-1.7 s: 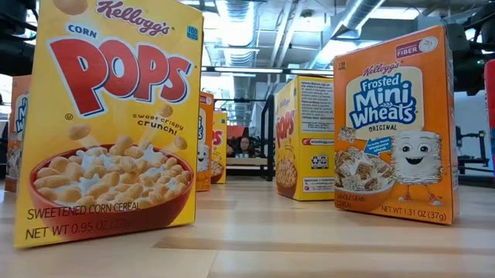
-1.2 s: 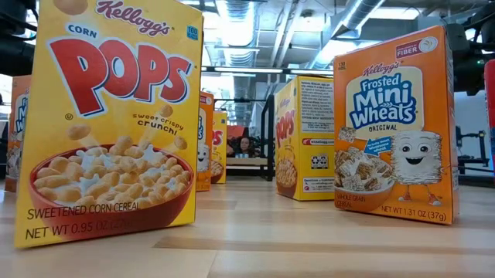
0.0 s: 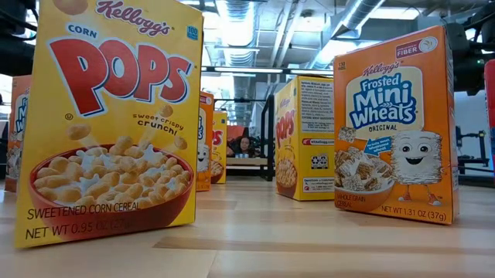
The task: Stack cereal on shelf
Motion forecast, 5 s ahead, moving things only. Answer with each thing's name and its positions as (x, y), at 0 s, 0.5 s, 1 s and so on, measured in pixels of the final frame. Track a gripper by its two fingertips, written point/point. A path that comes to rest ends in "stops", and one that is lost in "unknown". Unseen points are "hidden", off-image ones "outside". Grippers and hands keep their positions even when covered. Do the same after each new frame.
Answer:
left gripper: (89, 68)/(104, 60) (84, 40)/(100, 32) outside outside outside outside outside outside (15, 29)/(66, 23) (23, 53)/(73, 47) (17, 76)/(72, 71)
right gripper: (394, 83)/(402, 71) (394, 83)/(402, 71) (394, 83)/(402, 71) (394, 82)/(402, 69) (382, 59)/(389, 46) (368, 25)/(374, 18) (360, 6)/(365, 0) (359, 12)/(364, 0) (358, 18)/(362, 1) (355, 25)/(357, 4) (353, 27)/(354, 6)

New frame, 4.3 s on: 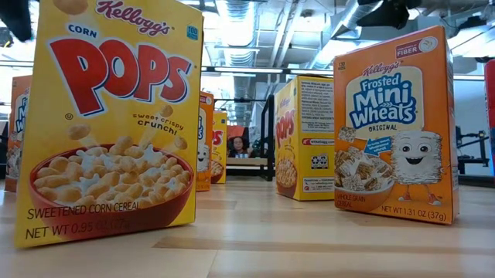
left gripper: (25, 42)/(73, 36) (20, 69)/(73, 63) (12, 87)/(70, 84) (23, 88)/(58, 84) (31, 88)/(51, 83) outside outside outside outside outside outside
right gripper: (357, 23)/(359, 2) (353, 27)/(354, 6) (353, 27)/(354, 6) (353, 27)/(354, 6) (353, 27)/(354, 6) (353, 27)/(354, 6) (353, 27)/(354, 6) (353, 27)/(354, 6) (353, 28)/(354, 8) (353, 29)/(353, 9) (353, 30)/(353, 12)

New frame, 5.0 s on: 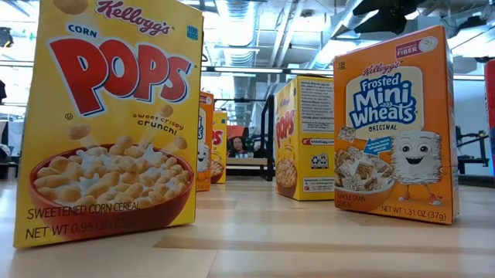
right gripper: (353, 30)/(353, 12) (352, 26)/(350, 9) (336, 23)/(334, 8) (274, 28)/(272, 16) (204, 47)/(200, 38) (174, 76)/(170, 69) (174, 92)/(169, 84) (176, 94)/(172, 86) outside outside outside

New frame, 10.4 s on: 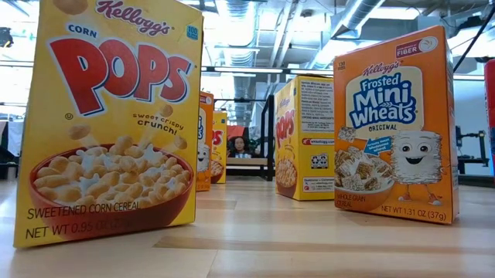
left gripper: outside outside outside outside (164, 108)/(203, 106) (164, 113)/(202, 112) (164, 116)/(201, 114) (164, 114)/(200, 113) (164, 120)/(196, 118) (172, 123)/(190, 121) (179, 124)/(190, 122)

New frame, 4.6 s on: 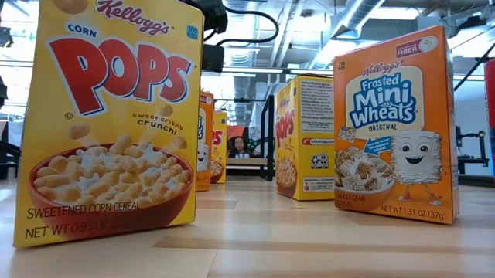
yellow Corn Pops cereal box: (206, 148) (206, 148) (208, 143) (214, 90) (200, 110) hidden hidden hidden hidden hidden hidden
left gripper: (173, 124)/(189, 122) (181, 124)/(190, 122) (184, 120)/(193, 118) (198, 71)/(209, 70) (183, 91)/(192, 90) (169, 99)/(178, 98) (161, 105)/(170, 103) stops

